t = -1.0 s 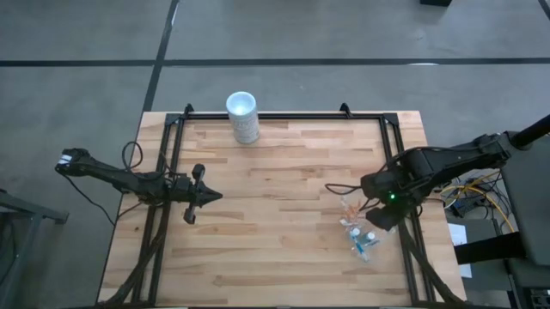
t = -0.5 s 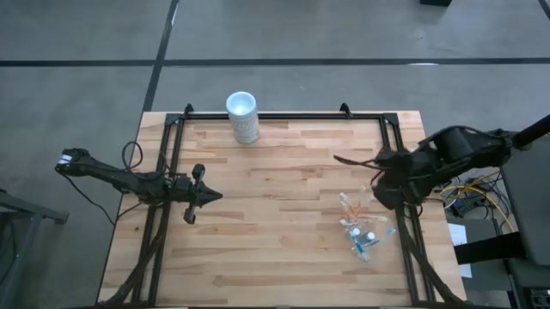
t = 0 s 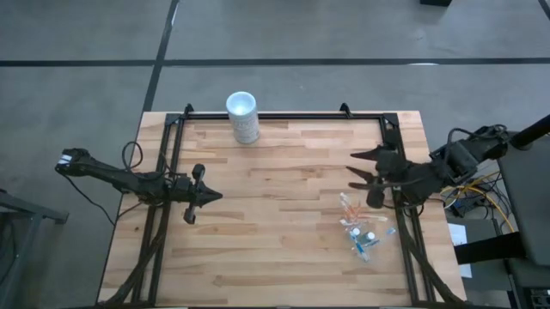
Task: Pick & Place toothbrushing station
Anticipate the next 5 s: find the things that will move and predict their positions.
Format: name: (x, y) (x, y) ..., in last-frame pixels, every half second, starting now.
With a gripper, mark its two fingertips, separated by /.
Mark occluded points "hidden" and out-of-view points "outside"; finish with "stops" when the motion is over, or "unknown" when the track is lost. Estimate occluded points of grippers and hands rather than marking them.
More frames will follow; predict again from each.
robot's right gripper: (349, 166)/(352, 156) (346, 177)/(347, 165) (367, 175)/(366, 164) (380, 176)/(378, 167) (382, 176)/(380, 167) (367, 171)/(367, 162) (360, 154)/(364, 148) (360, 153)/(365, 148) (362, 151)/(367, 146) (366, 147)/(372, 142) (367, 147)/(373, 143)

